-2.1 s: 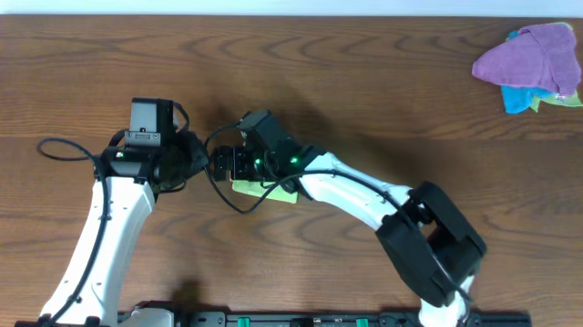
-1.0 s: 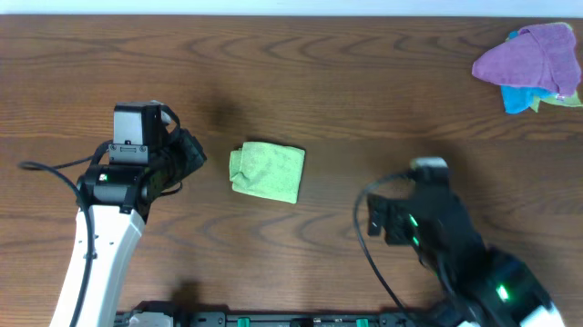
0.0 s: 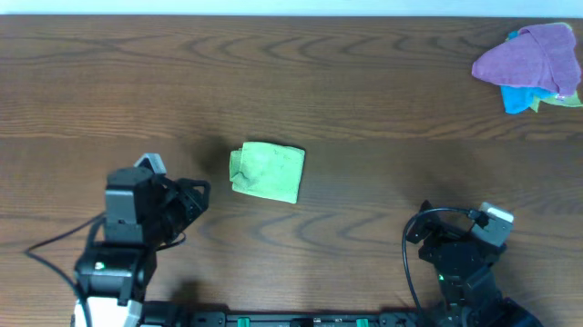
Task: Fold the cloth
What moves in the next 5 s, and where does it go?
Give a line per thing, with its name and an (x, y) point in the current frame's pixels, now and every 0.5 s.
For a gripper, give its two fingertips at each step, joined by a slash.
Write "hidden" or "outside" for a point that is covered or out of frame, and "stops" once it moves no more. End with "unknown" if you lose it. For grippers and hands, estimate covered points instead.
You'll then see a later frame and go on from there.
green cloth: (268, 172) (268, 172) (268, 172) (268, 172) (268, 172) (272, 170) (271, 168) (269, 167) (267, 166) (232, 155) (197, 144)
robot's left gripper: (199, 192)/(206, 184) (219, 206)/(228, 185) (219, 205)/(227, 176) (229, 200)/(234, 170) (233, 199)/(237, 167) (244, 188)/(250, 160) (243, 184)/(246, 170) (244, 177)/(245, 177) (236, 170)/(236, 169) (219, 131)/(219, 130) (180, 120)/(180, 119)

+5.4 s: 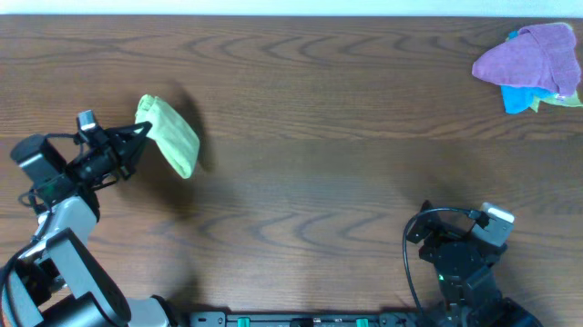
green cloth: (169, 134) (154, 136) (143, 134) (138, 156) (142, 173) (141, 177) (138, 180) stops
robot's left gripper: (148, 125)/(148, 125) (133, 128)/(133, 128) (126, 128)/(125, 128) (117, 153)/(117, 153) (120, 172)/(120, 162) (110, 183)/(108, 162) (103, 211)/(99, 185) (98, 206)/(103, 179) (90, 222)/(94, 190) (97, 206)/(95, 180) (98, 202)/(98, 175)

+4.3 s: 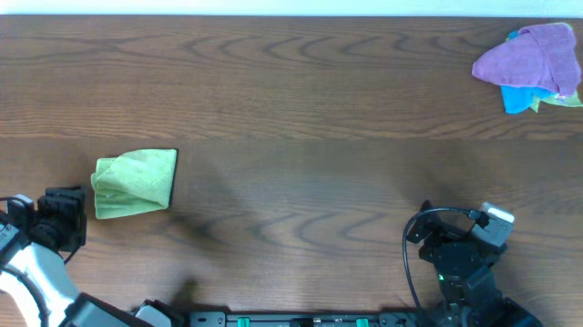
green cloth: (136, 183) (136, 183) (136, 183) (136, 183) (136, 183) (136, 183) (136, 183) (134, 182) (134, 183) (132, 188) (127, 195)
robot's left gripper: (85, 214)/(84, 186) (99, 200)/(99, 174) (105, 203)/(105, 181) (106, 189)/(106, 188) (108, 196)/(109, 177) (110, 188)/(113, 171) (113, 200)/(117, 175) (111, 191)/(111, 190) (119, 193)/(119, 192) (116, 211)/(116, 210) (106, 226)/(107, 225)

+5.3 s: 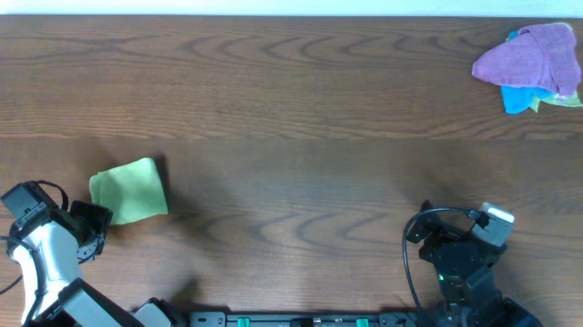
robot's left gripper: (101, 236)/(106, 217) (105, 229)/(113, 191) (119, 209)/(126, 172) (141, 203)/(132, 164) (120, 193)/(143, 160) (99, 215)/(141, 190) (120, 217)/(168, 207) (136, 218)/(183, 214) stops
robot's right gripper: (426, 203)/(474, 222) (426, 203)/(473, 222) (426, 203)/(473, 222) (426, 203)/(473, 222) (426, 203)/(473, 222) (426, 203)/(473, 222) (426, 203)/(474, 222) (426, 203)/(474, 222) (426, 203)/(474, 222) (435, 208)/(483, 227) (418, 227)/(468, 229)

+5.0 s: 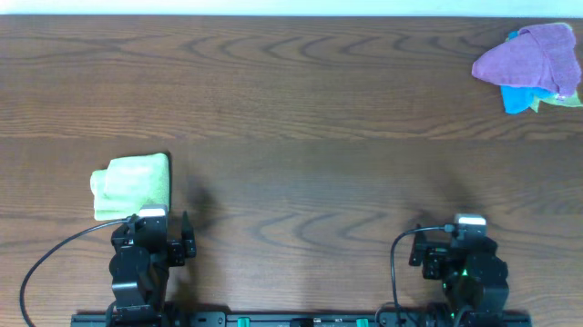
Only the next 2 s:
robot's right gripper: (418, 227)/(468, 229) (405, 230)/(452, 227) stops

